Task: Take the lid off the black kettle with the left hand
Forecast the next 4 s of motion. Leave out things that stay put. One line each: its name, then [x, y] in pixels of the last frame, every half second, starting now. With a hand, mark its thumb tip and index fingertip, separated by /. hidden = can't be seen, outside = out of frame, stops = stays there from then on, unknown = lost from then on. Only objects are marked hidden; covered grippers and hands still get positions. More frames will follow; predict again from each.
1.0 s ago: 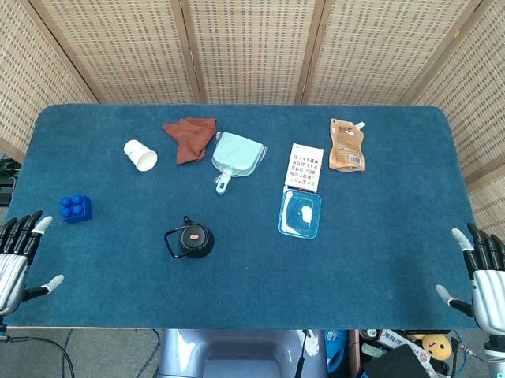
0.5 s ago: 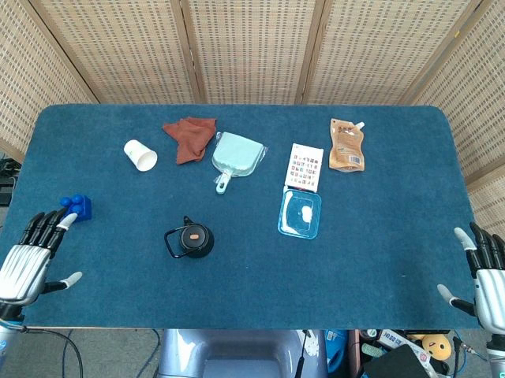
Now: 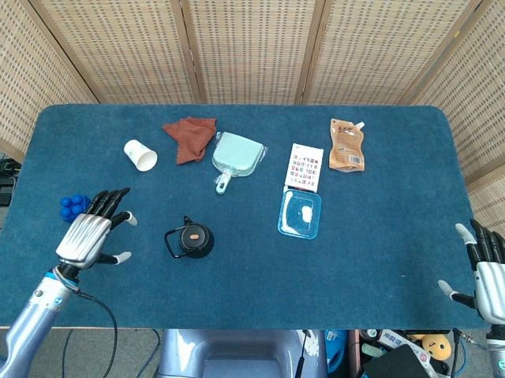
black kettle lid with orange knob: [194, 236] [194, 236] [194, 236] [194, 236] [194, 236] [193, 238] [184, 229] [159, 223] [144, 228]
left robot hand: [130, 254]/[136, 224] [165, 240]/[170, 223] [181, 242]/[186, 226] [189, 243]/[194, 231] [192, 242]/[196, 233] [191, 242]/[194, 235] [181, 233]/[183, 226] [157, 227]/[159, 220] [143, 232]/[144, 224]
right robot hand: [440, 281]/[457, 224] [443, 279]/[463, 222] [445, 278]/[465, 221] [448, 277]/[468, 221] [449, 277]/[470, 220] [448, 277]/[470, 221] [446, 279]/[467, 222] [442, 280]/[461, 223] [440, 280]/[457, 224]

